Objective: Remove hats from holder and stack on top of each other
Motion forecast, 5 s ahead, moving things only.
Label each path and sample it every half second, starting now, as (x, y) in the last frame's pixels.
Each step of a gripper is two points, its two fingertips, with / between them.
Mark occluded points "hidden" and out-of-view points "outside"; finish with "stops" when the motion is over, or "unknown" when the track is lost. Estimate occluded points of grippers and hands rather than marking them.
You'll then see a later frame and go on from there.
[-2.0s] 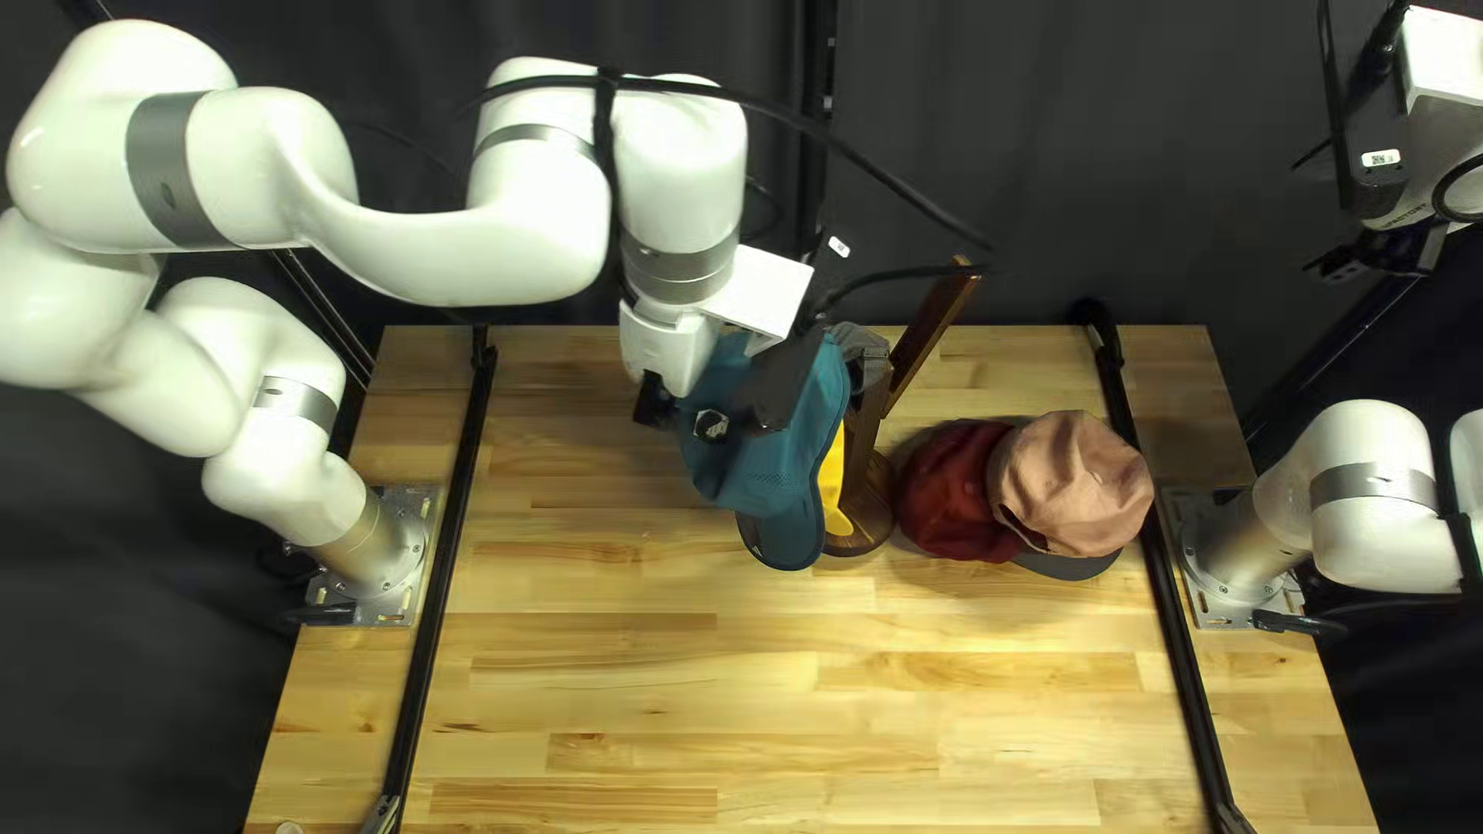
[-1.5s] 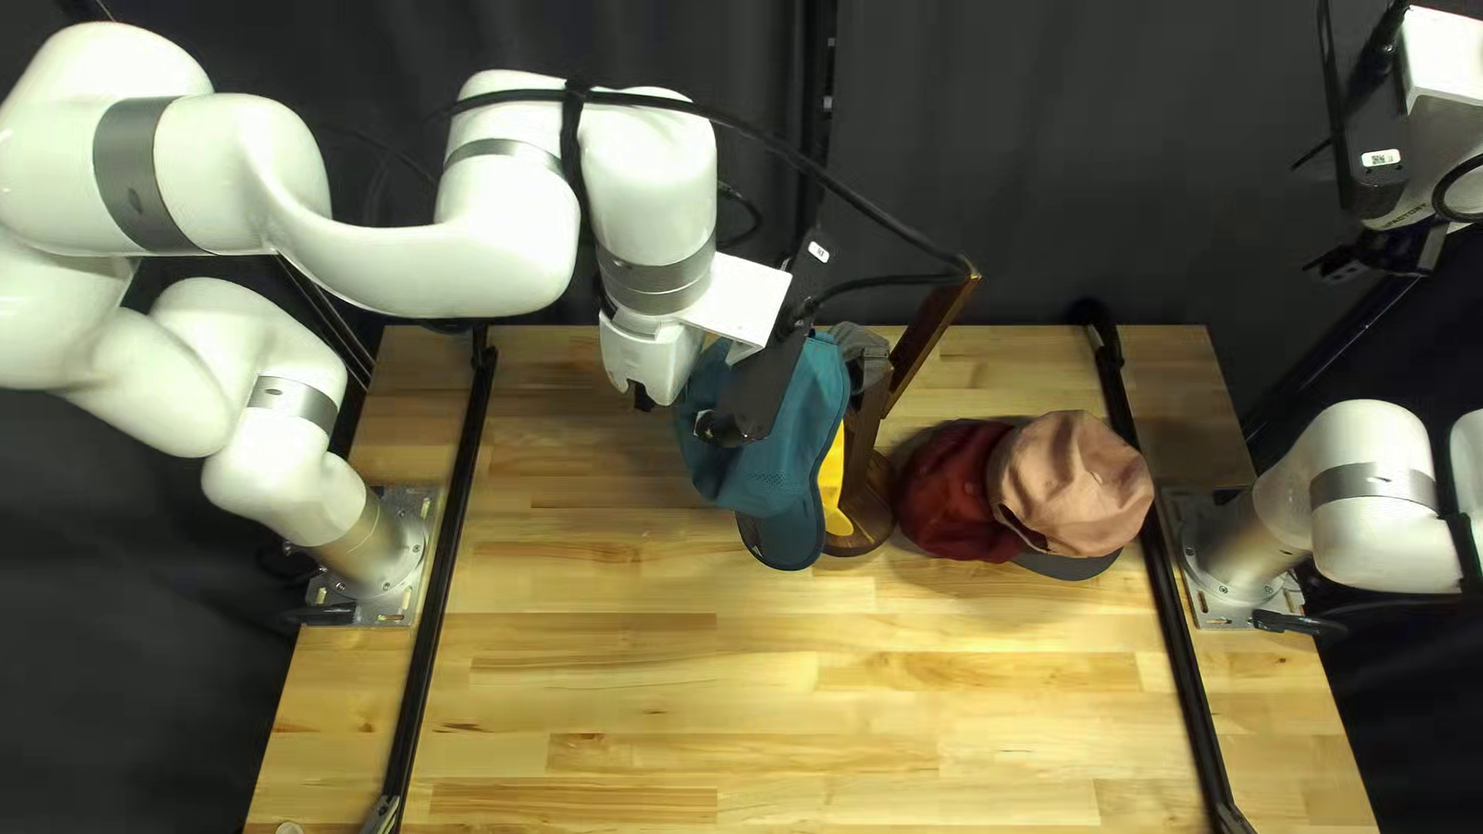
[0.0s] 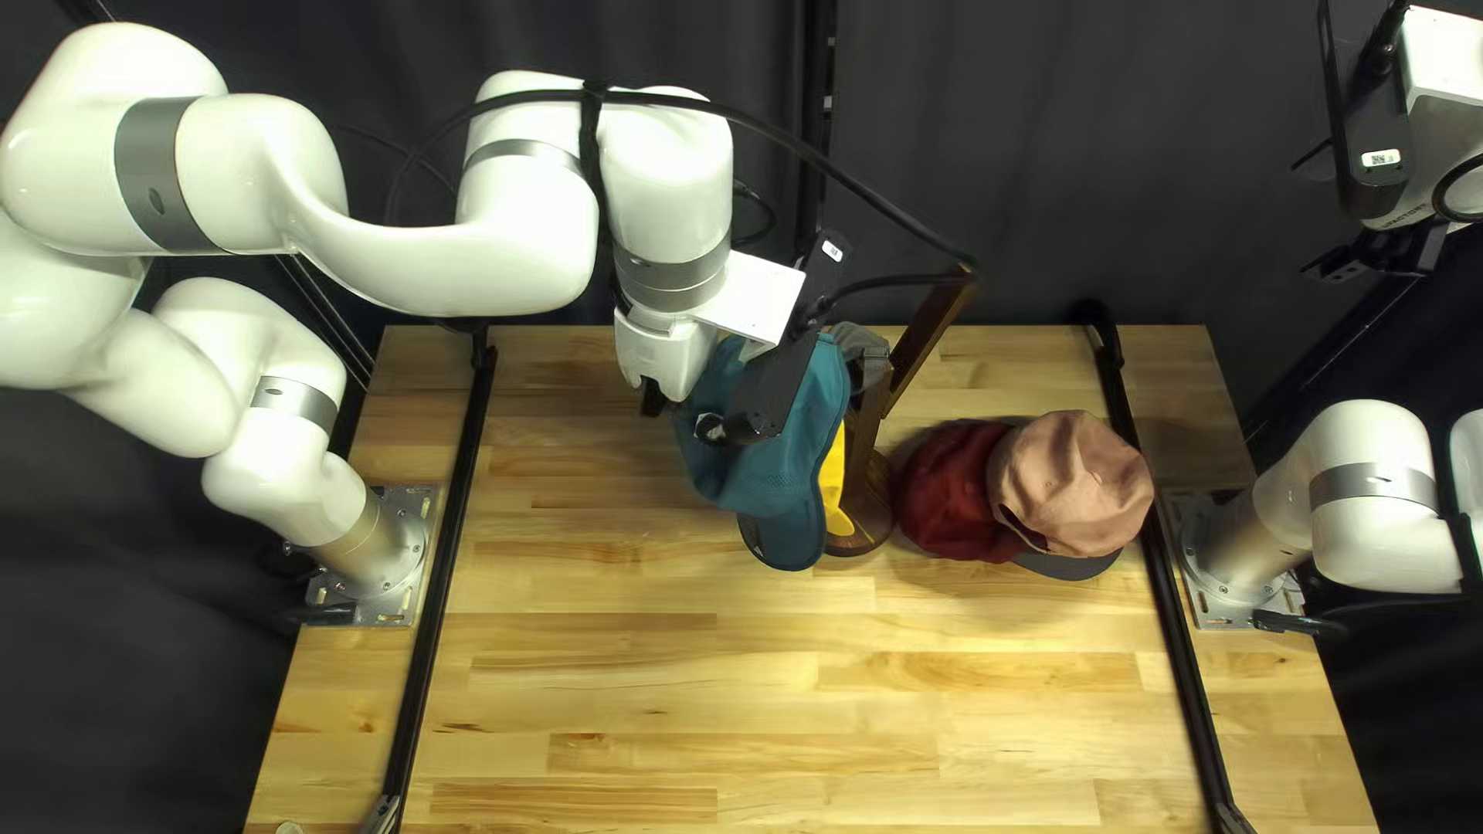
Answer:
teal cap: (765, 445) (765, 445) (765, 445) (765, 445) (765, 445) (759, 446) (738, 407) (662, 398) (584, 457) (601, 472) (630, 480)
left gripper: (651, 417)/(688, 405) (653, 419)/(692, 407) (655, 421)/(695, 409) (666, 421)/(702, 410) (693, 417)/(700, 412) (690, 417)/(697, 412) (672, 349)/(679, 344) (580, 350)/(587, 346) (498, 418)/(505, 413) (515, 456)/(525, 450) (540, 452)/(564, 441)

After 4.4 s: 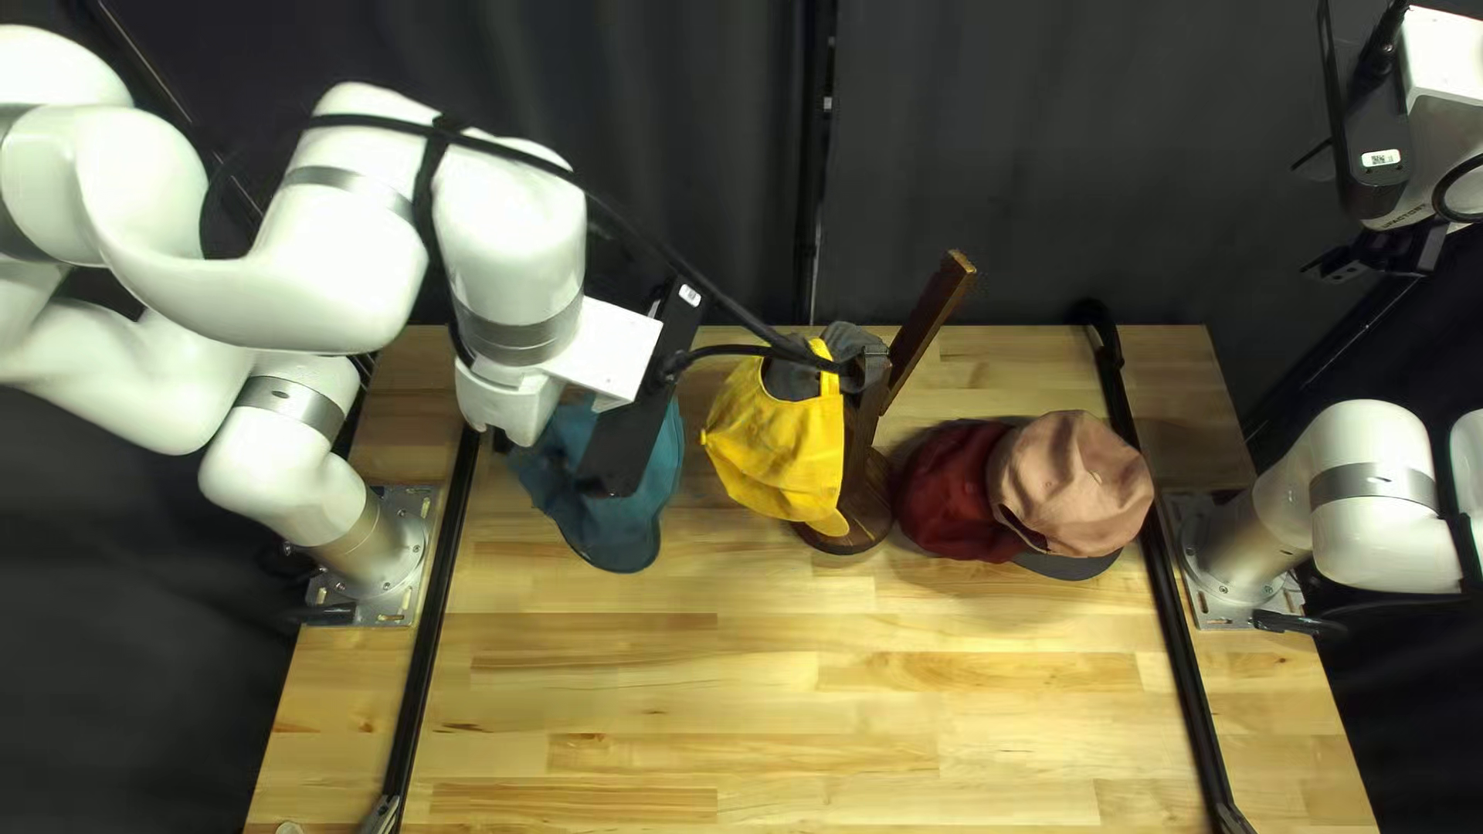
teal cap: (596, 470) (624, 478) (653, 486) (665, 489) stops
yellow cap: (779, 438) (779, 438) (779, 438) (779, 438) (779, 438) (779, 438) (779, 438) (782, 439) (783, 440) (755, 430) (741, 396)
left gripper: (510, 456)/(517, 452) (535, 453)/(556, 443) (560, 449)/(596, 434) (586, 460)/(623, 439) (613, 480)/(641, 453) (637, 491)/(662, 459) (660, 495)/(683, 460) (688, 492)/(705, 461) (706, 468)/(712, 456) (681, 425)/(686, 418) (666, 368)/(670, 361)

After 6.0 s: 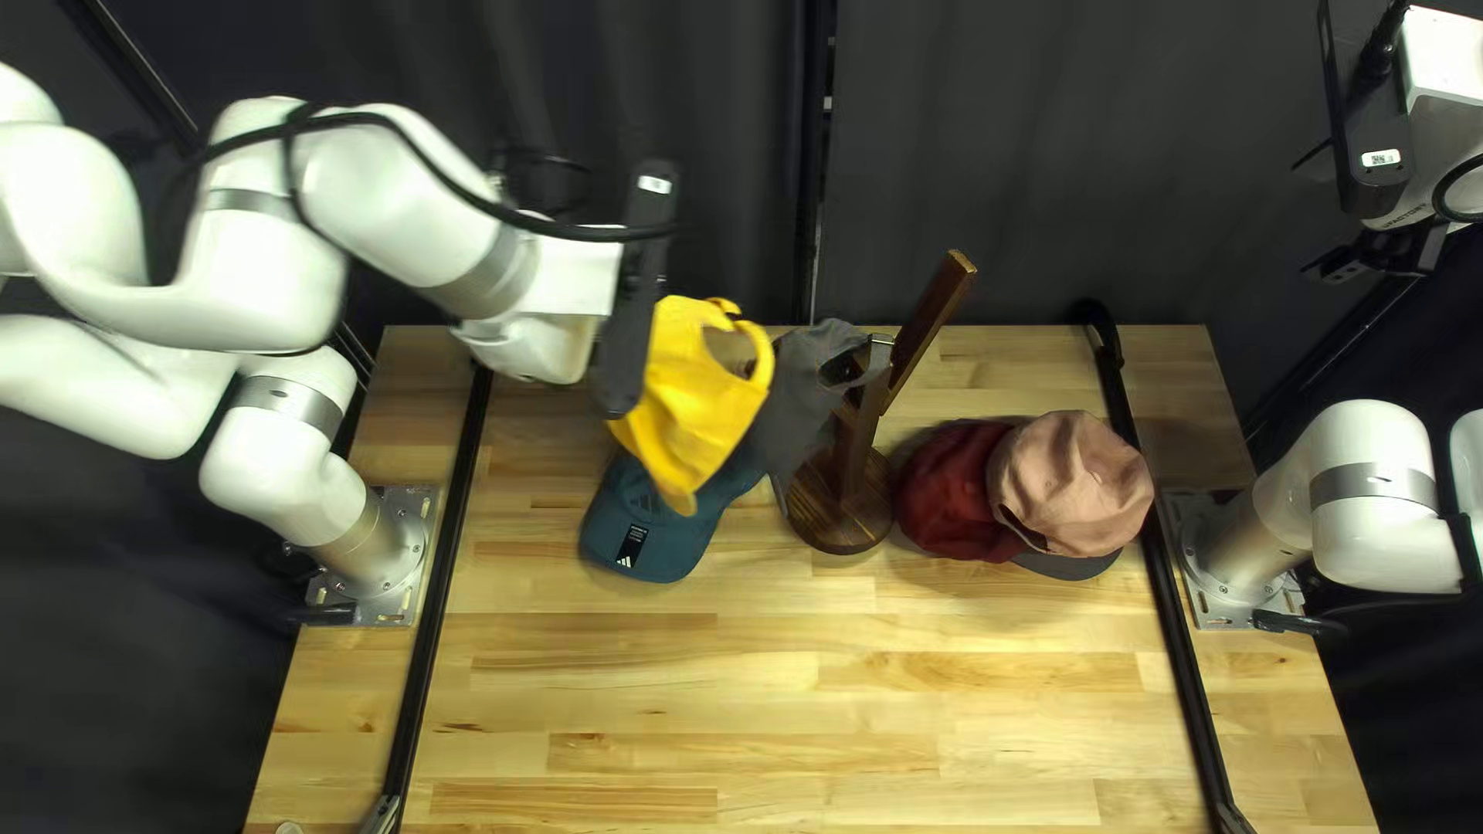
yellow cap: (688, 398) (655, 406) (645, 436) (666, 478) (683, 489) (701, 500) (711, 507) stops
left gripper: (593, 385)/(598, 378) (566, 395)/(572, 386) (545, 420)/(567, 404) (553, 437)/(596, 415) (584, 414)/(628, 399) (614, 391)/(660, 383) (646, 376)/(692, 372) (679, 372)/(723, 371) (699, 372)/(743, 372) (711, 375)/(757, 374) (725, 378)/(768, 375)

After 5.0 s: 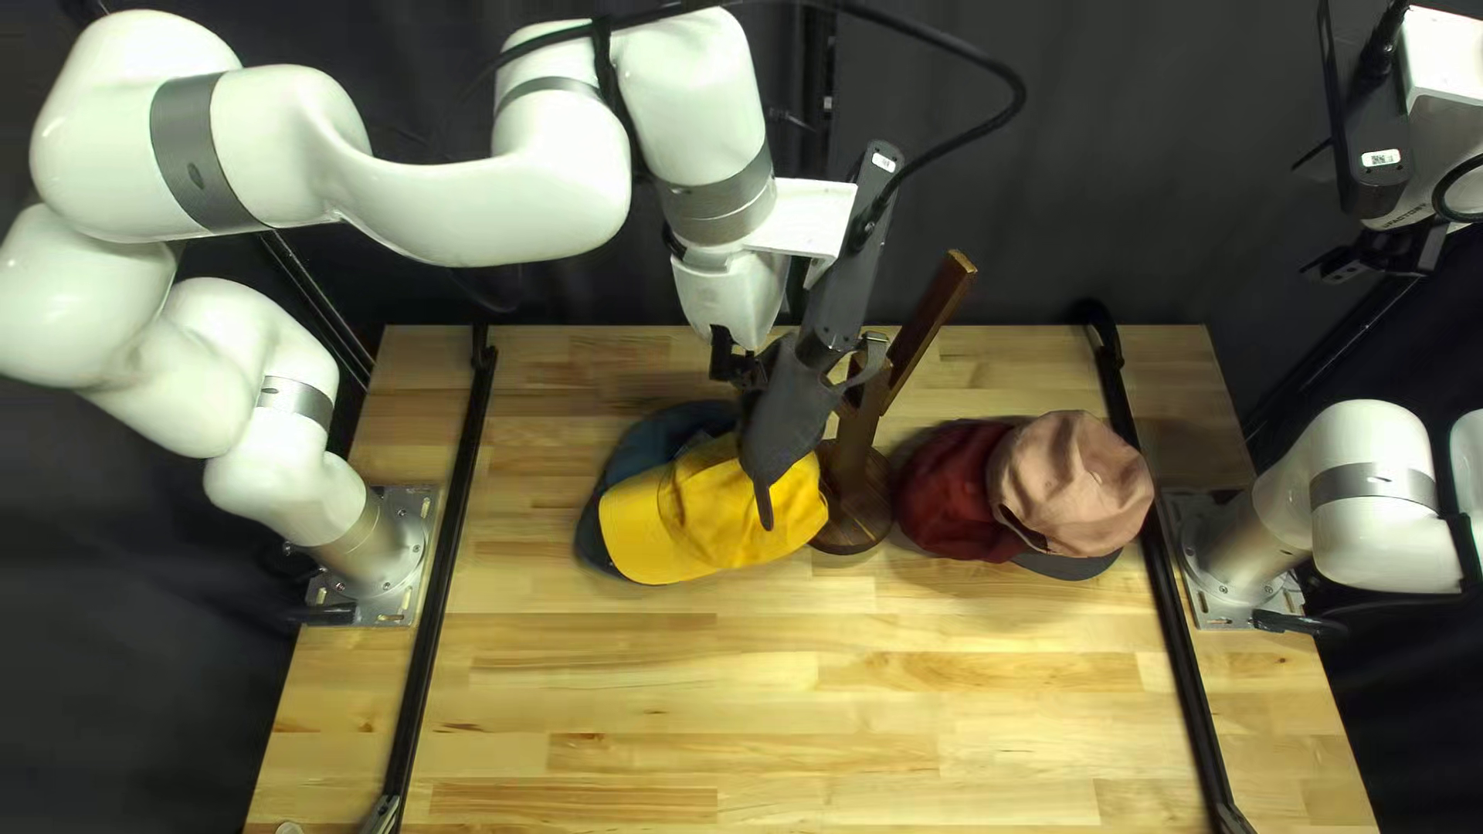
dark gray cap: (797, 408) (797, 409) (789, 399) (750, 395) (695, 400) (641, 406) (624, 420) (615, 445) (616, 482) stops
left gripper: (723, 378)/(769, 375) (744, 378)/(761, 375) (744, 360)/(751, 358) (702, 351)/(709, 349) (641, 358)/(648, 355) (581, 364)/(588, 362) (567, 382)/(575, 378) (555, 396)/(572, 389) (547, 405)/(582, 394) (571, 402)/(611, 402) (547, 435)/(589, 432)

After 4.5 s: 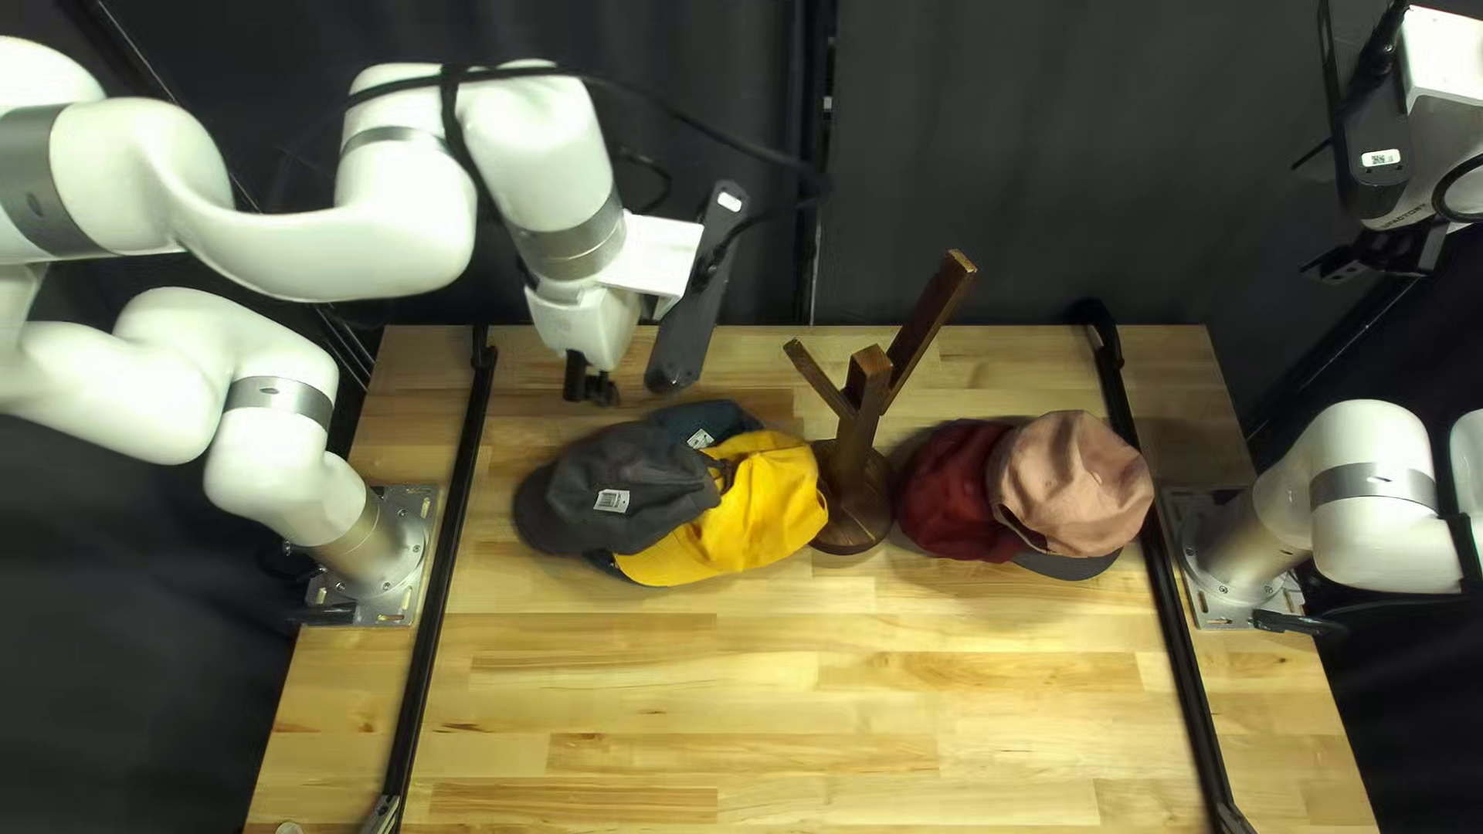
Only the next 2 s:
left gripper: (572, 401)/(612, 401) (548, 433)/(590, 431) (524, 466)/(568, 461) (526, 497)/(570, 488) (526, 498)/(570, 489)

